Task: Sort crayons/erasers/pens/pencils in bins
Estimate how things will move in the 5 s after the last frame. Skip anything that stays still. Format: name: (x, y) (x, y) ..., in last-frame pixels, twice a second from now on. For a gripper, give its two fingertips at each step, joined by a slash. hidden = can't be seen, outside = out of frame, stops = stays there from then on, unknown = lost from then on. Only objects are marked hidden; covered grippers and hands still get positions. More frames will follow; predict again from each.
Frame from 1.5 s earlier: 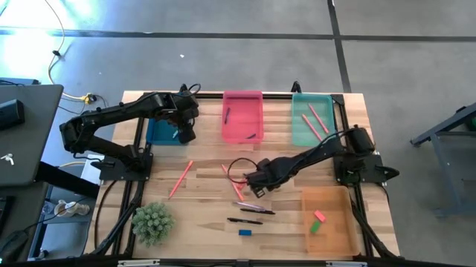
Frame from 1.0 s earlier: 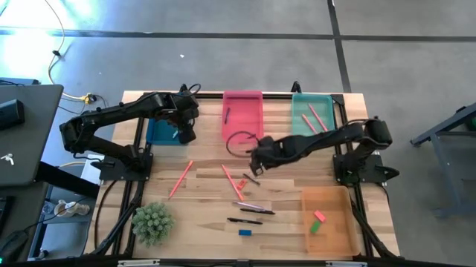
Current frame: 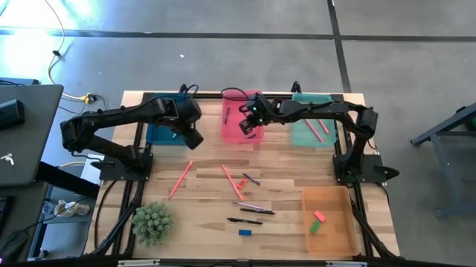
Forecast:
pink pencil: (181, 179) (181, 179) (181, 179) (181, 179) (181, 179) (181, 179) (180, 180) (189, 177) (213, 164) (233, 148) (237, 142)
robot's left gripper: (190, 131)/(195, 137) (188, 147)/(194, 152) (187, 160)/(193, 164) (183, 163)/(189, 168) (186, 162)/(193, 166) (185, 163)/(192, 167) (190, 165)/(191, 166) (199, 163)/(199, 164) (224, 150)/(224, 150) (236, 133)/(236, 133) (238, 125)/(238, 125)
robot's right gripper: (247, 120)/(247, 120) (246, 127)/(246, 127) (246, 129)/(247, 129) (246, 131)/(247, 130) (245, 131)/(249, 128) (244, 132)/(248, 128) (247, 125)/(250, 120) (253, 126)/(256, 120) (253, 136)/(254, 131) (248, 141)/(248, 136) (240, 139)/(240, 133)

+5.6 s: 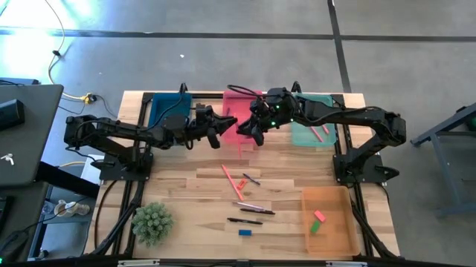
pink pencil: (238, 136) (237, 135) (237, 134) (237, 133) (239, 132) (254, 121) (286, 106) (302, 113) (306, 124) (306, 129) (305, 129)
robot's left gripper: (237, 118)/(237, 118) (237, 117)/(237, 118) (237, 118)/(237, 118) (236, 117)/(237, 117) (237, 117)/(237, 119) (236, 119)/(238, 124) (235, 125)/(238, 130) (234, 127)/(237, 132) (234, 127)/(237, 132) (229, 133)/(232, 138) (211, 134)/(214, 140)
robot's right gripper: (237, 133)/(237, 129) (236, 129)/(236, 128) (235, 128)/(236, 125) (235, 127)/(235, 127) (235, 127)/(235, 127) (246, 119)/(246, 119) (282, 98)/(282, 98) (302, 104)/(302, 104) (306, 116)/(306, 116) (304, 119)/(309, 116) (288, 115)/(293, 112)

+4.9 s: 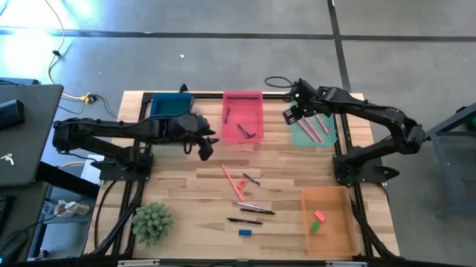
black pen: (257, 211) (257, 211) (257, 211) (257, 211) (257, 211) (257, 211) (257, 211) (257, 211) (257, 211) (257, 211) (252, 199)
robot's left gripper: (216, 134)/(219, 140) (203, 131)/(206, 137) (203, 130)/(206, 136) (203, 131)/(207, 137) (198, 136)/(202, 141) (196, 137)/(200, 142) (195, 136)/(199, 141) (195, 136)/(199, 141) (195, 136)/(199, 141) (195, 136)/(200, 141) (197, 142)/(200, 147)
robot's right gripper: (293, 113)/(298, 110) (276, 140)/(281, 136) (271, 173)/(275, 168) (269, 189)/(271, 182) (272, 208)/(272, 200) (271, 211)/(271, 204) (269, 213)/(269, 205) (270, 218)/(271, 212) (272, 216)/(273, 211) (273, 214)/(273, 213) (269, 215)/(269, 214)

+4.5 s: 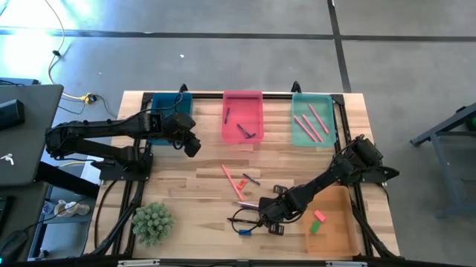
black pen: (257, 211) (252, 199) (248, 188) (241, 170) (232, 143) (228, 136) (226, 132) (227, 130) (227, 129) (215, 124) hidden
robot's left gripper: (195, 136)/(200, 141) (197, 142)/(200, 147) (205, 150)/(206, 156) (221, 145)/(220, 154) (225, 141)/(223, 150) (225, 127)/(223, 137) (224, 121)/(224, 126) (227, 122)/(227, 123) (228, 123)/(228, 123) (216, 116)/(217, 117) (193, 110)/(193, 111)
robot's right gripper: (273, 214)/(273, 213) (269, 215)/(269, 214) (262, 203)/(262, 202) (252, 180)/(252, 179) (240, 158)/(241, 157) (235, 153)/(235, 152) (234, 146)/(235, 145) (235, 142)/(235, 141) (236, 140)/(238, 136) (237, 141)/(242, 135) (239, 139)/(243, 133)

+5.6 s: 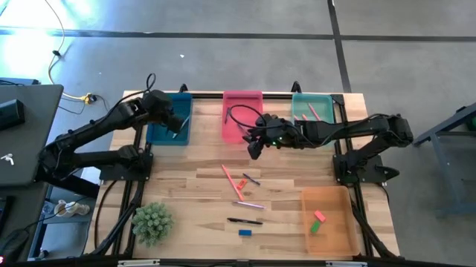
black pen: (168, 124) (167, 125) (170, 129) (176, 131) stops
robot's left gripper: (172, 114)/(173, 114) (170, 116)/(171, 116) (170, 118)/(173, 119) (173, 115)/(178, 118) (183, 105)/(188, 109) stops
robot's right gripper: (243, 137)/(247, 131) (245, 144)/(250, 138) (250, 157)/(255, 152) (254, 168)/(259, 163) (253, 176)/(258, 171) (248, 182)/(252, 176) (252, 180)/(256, 174) (254, 182)/(259, 177) (259, 176)/(259, 175) (259, 176)/(259, 175) (255, 167)/(255, 167)

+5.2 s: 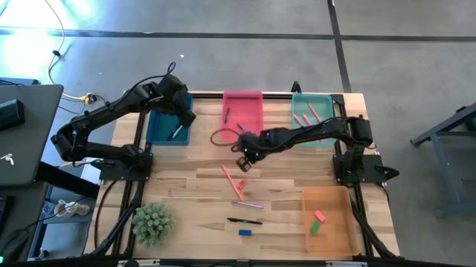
dark brown crayon: (243, 130) (243, 130) (243, 130) (243, 130) hidden hidden (254, 122) stops
robot's left gripper: (186, 110)/(191, 114) (193, 119)/(197, 124) (201, 131)/(203, 137) (210, 136)/(212, 143) (201, 132)/(203, 139) (197, 127)/(200, 133) (197, 123)/(200, 129) (199, 122)/(202, 128) (197, 125)/(201, 130) (193, 138)/(197, 143) (195, 145)/(198, 151)
robot's right gripper: (248, 158)/(248, 158) (237, 125)/(238, 124) (245, 130)/(245, 130) (245, 132)/(248, 131) (244, 135)/(248, 132) (244, 149)/(248, 145) (257, 172)/(259, 167) (263, 181)/(265, 176) (261, 190)/(265, 181) (259, 204)/(262, 195) (258, 210)/(261, 201)

